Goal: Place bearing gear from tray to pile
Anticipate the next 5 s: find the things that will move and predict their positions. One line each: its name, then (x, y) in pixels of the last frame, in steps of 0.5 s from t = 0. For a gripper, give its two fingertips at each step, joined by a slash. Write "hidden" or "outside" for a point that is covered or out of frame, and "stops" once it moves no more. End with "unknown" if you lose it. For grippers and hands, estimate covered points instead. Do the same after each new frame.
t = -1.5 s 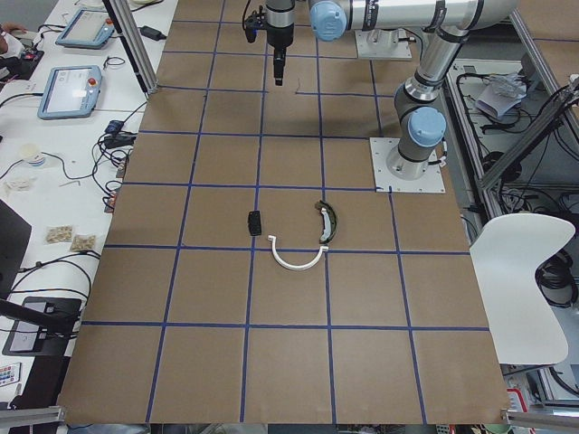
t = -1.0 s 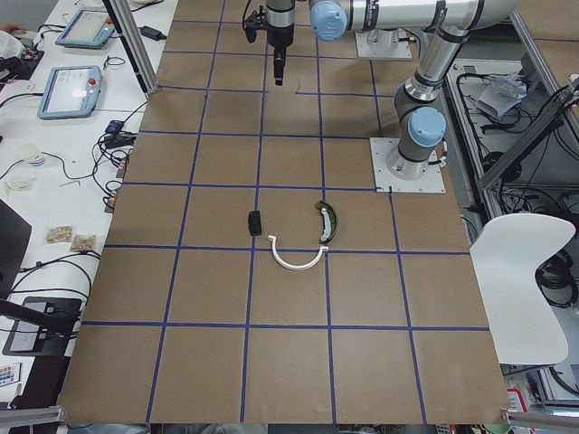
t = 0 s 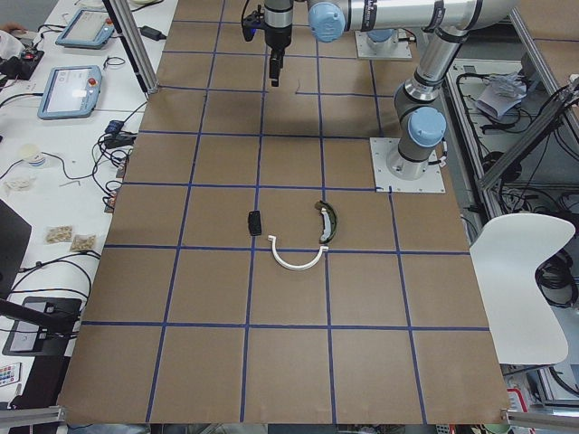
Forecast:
robot's left gripper: (275, 87)/(279, 70) (275, 89)/(279, 72) (274, 88)/(276, 71) (274, 90)/(275, 72) (273, 95)/(275, 77) (264, 97)/(268, 80) (258, 89)/(263, 74) (262, 94)/(268, 78) (262, 99)/(269, 85) (264, 98)/(270, 87) (266, 99)/(271, 89)
robot's right gripper: outside outside (270, 48)/(271, 45) (269, 76)/(269, 72) (268, 69)/(268, 60) (277, 14)/(275, 4) outside outside outside outside outside

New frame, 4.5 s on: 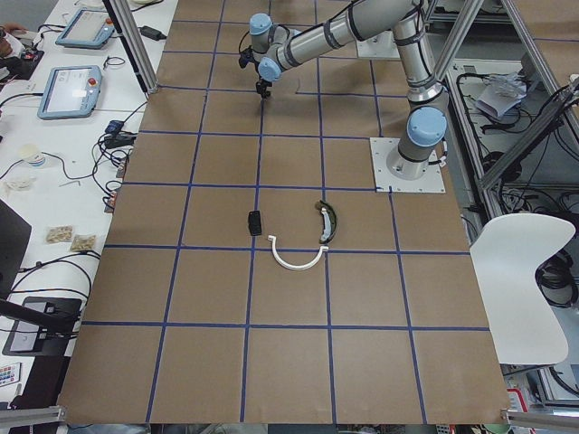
small black bearing gear: (267, 93) (266, 93) (266, 93) (265, 92) (252, 106) (258, 143) (267, 183) (275, 218) (280, 222) (286, 225) (288, 226)
small black bearing gear: hidden hidden hidden hidden hidden hidden hidden hidden hidden (276, 13) (273, 26)
robot's left gripper: (264, 98)/(270, 87) (266, 100)/(271, 89) (268, 97)/(270, 93) (265, 95)/(267, 92) (254, 106)/(255, 102) (246, 140)/(248, 135) (258, 179)/(259, 174) (282, 219)/(283, 213) (289, 225)/(289, 218) (289, 227)/(289, 221) (286, 232)/(286, 211)
robot's right gripper: outside outside outside outside outside outside outside outside outside (280, 3)/outside (270, 45)/(272, 42)

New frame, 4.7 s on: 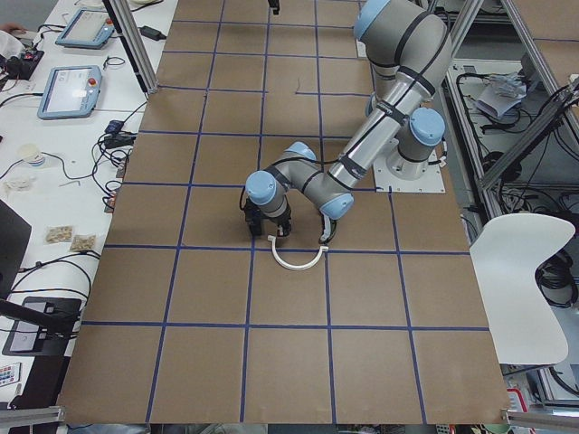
small black bearing gear: (276, 13) (272, 33) (267, 54) hidden hidden hidden hidden hidden hidden (254, 92) (253, 92)
robot's left gripper: (289, 229)/(289, 219) (280, 227)/(281, 203) (253, 188)/(259, 166) (245, 156)/(252, 136) (245, 142)/(252, 123) (240, 125)/(246, 108) (245, 117)/(244, 100) (247, 104)/(239, 89) (253, 98)/(241, 85) (256, 97)/(244, 84) (258, 98)/(246, 86)
robot's right gripper: (277, 17)/(278, 13) (268, 55)/(270, 52) (267, 65)/(269, 61) (267, 69)/(269, 65) (264, 69)/(269, 58) (264, 42)/(268, 31) (265, 2)/outside outside stops

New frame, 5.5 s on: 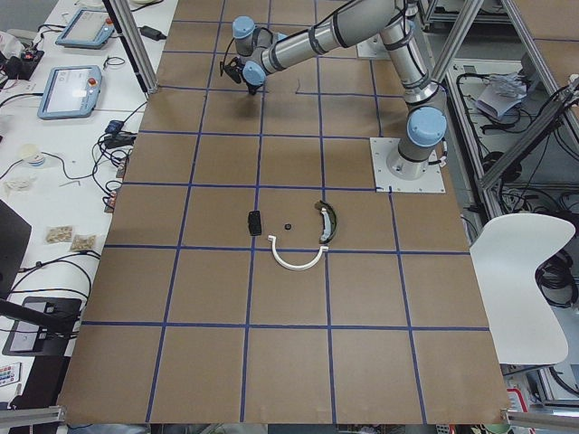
small black bearing gear: (252, 92) (248, 91) (247, 107) (248, 132) (265, 168) (281, 203) (283, 211) (284, 218) stops
robot's left gripper: (254, 95)/(251, 92) (252, 91)/(250, 89) (244, 102)/(243, 100) (250, 137)/(250, 135) (267, 173)/(267, 170) (285, 203)/(285, 199) (286, 214)/(285, 210) (288, 215)/(287, 212) (289, 218)/(289, 215) (289, 222)/(289, 214) (287, 225)/(284, 206)

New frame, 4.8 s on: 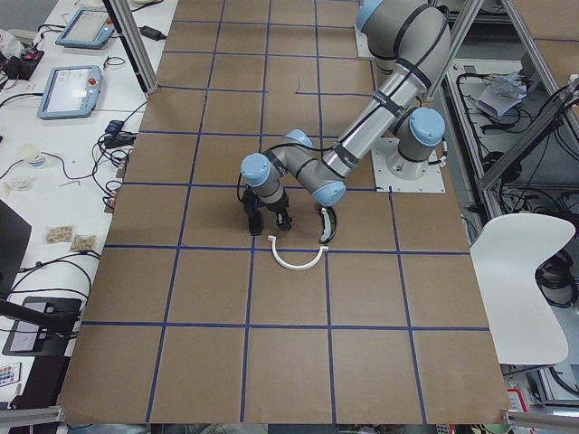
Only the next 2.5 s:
robot's left gripper: (289, 225)/(287, 210) (275, 213)/(273, 191) (256, 149)/(257, 127) (266, 94)/(269, 75) (273, 80)/(277, 62) (277, 82)/(280, 64)

